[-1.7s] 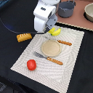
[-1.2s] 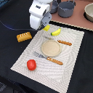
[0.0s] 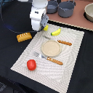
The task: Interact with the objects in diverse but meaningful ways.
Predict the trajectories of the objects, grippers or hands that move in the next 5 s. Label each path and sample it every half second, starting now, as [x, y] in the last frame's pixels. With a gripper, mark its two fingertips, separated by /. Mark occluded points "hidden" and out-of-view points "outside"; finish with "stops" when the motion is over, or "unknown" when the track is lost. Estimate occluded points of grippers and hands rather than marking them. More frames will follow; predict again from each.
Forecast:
gripper: [40, 27]/[42, 24] [41, 28]/[42, 25] [41, 25]/[44, 18] [36, 22]/[40, 15] [31, 26]/[33, 18] [29, 30]/[28, 22] [25, 34]/[23, 26] [25, 36]/[23, 28] [25, 38]/[23, 30] [25, 39]/[22, 31] [25, 38]/[23, 33]

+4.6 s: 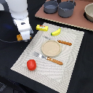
toy bread loaf: [24, 37] [24, 36] [25, 31] [27, 30] [33, 32] [35, 36] [35, 39] [34, 41] [33, 43] stops
gripper: [25, 39]/[23, 31] [25, 38]/[23, 33] [25, 32]/[23, 27] [28, 30]/[26, 25] [33, 31]/[30, 27] [37, 38]/[35, 33] [36, 40]/[34, 35] [35, 42]/[33, 37] [34, 45]/[31, 38] [36, 44]/[33, 35] [42, 34]/[37, 26]

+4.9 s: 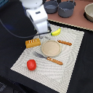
yellow butter box: [42, 28] [42, 28] [42, 28] [42, 28] [42, 28] [42, 28] [42, 28] [42, 28] [42, 28] [43, 27] [44, 24]
gripper: [41, 36]/[36, 28] [46, 29]/[41, 21] [46, 26]/[44, 18] [46, 25]/[45, 17] [45, 26]/[46, 18] [43, 28]/[45, 20] [42, 29]/[44, 22] [42, 30]/[45, 22] [42, 30]/[45, 22] [43, 28]/[44, 25] [44, 25]/[46, 22]

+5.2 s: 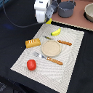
yellow butter box: [45, 21] [48, 13] [43, 13] [38, 13] [31, 21] [24, 28] [18, 37] [16, 43] [17, 50] [17, 54] [18, 57]
gripper: [45, 21]/[46, 18] [48, 14]/[48, 11] [45, 11]/[46, 8] [38, 13]/[39, 10] [30, 20]/[31, 17] [24, 29]/[25, 25] [17, 38]/[19, 33] [15, 45]/[18, 40] [15, 51]/[19, 47] [15, 56]/[20, 52] [16, 58]/[21, 55]

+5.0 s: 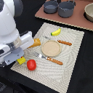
yellow butter box: [18, 57] [19, 59] [19, 59] [19, 59] [19, 59] hidden hidden hidden hidden hidden hidden
gripper: [16, 58]/[21, 55] [16, 60]/[23, 56] [17, 57]/[29, 49] [23, 52]/[36, 43] [24, 57]/[38, 47] [27, 63]/[40, 54] [26, 66]/[39, 58] [25, 67]/[38, 58] [24, 67]/[37, 59] [24, 68]/[36, 60] [26, 67]/[33, 62]

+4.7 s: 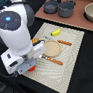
red tomato: [31, 66] [32, 66] [34, 64] [42, 52] [55, 32] [66, 15] [69, 8] [70, 4] [71, 1] [70, 0] [69, 0]
gripper: [25, 67]/[35, 61] [26, 67]/[34, 62] [27, 66]/[36, 61] [35, 55]/[43, 49] [47, 36]/[54, 29] [59, 19]/[63, 12] [65, 11]/[67, 5] [69, 7]/[68, 2] [70, 5]/outside [70, 3]/outside [69, 3]/outside

